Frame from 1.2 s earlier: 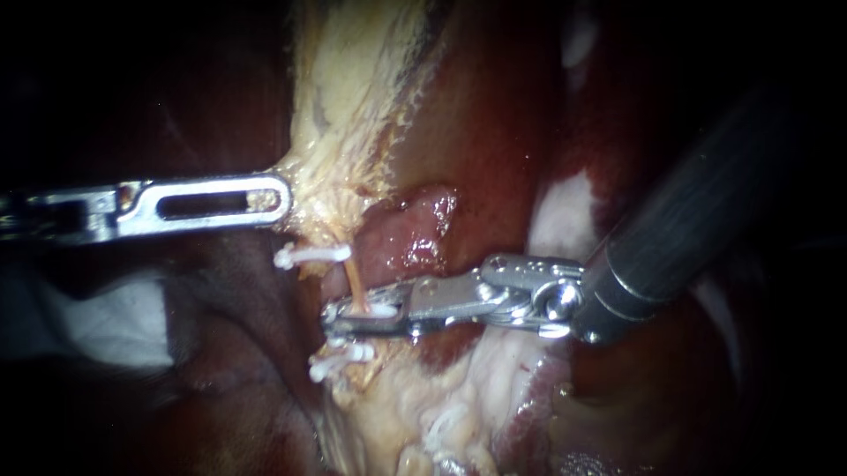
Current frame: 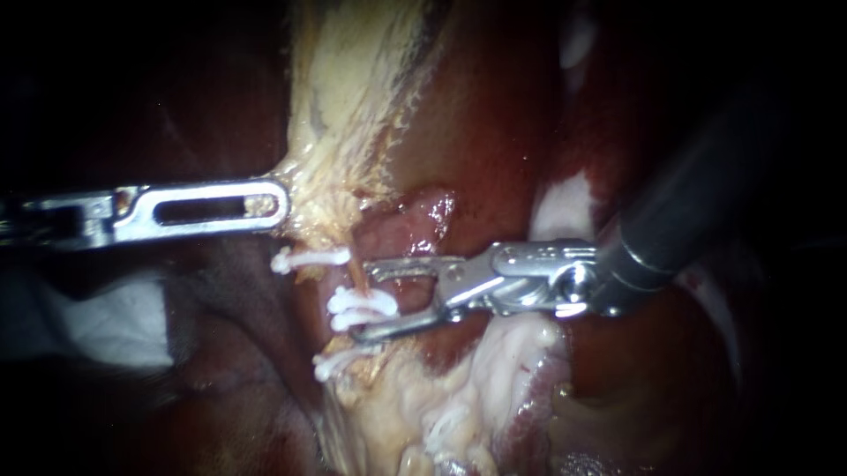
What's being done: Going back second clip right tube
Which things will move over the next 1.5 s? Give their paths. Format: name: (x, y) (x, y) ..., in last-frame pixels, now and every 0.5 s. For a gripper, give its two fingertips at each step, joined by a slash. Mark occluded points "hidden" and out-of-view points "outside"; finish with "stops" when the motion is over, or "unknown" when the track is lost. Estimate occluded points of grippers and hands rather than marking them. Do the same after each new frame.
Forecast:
white surgical clip: (363, 301) (362, 301) (370, 299) (381, 296)
left gripper: (287, 202)/(282, 208) (285, 202)/(280, 207) (298, 203)/(293, 208) (316, 205)/(311, 210)
right gripper: (367, 268)/(353, 336) (444, 247)/(445, 324) (499, 243)/(506, 323) (516, 242)/(523, 324)

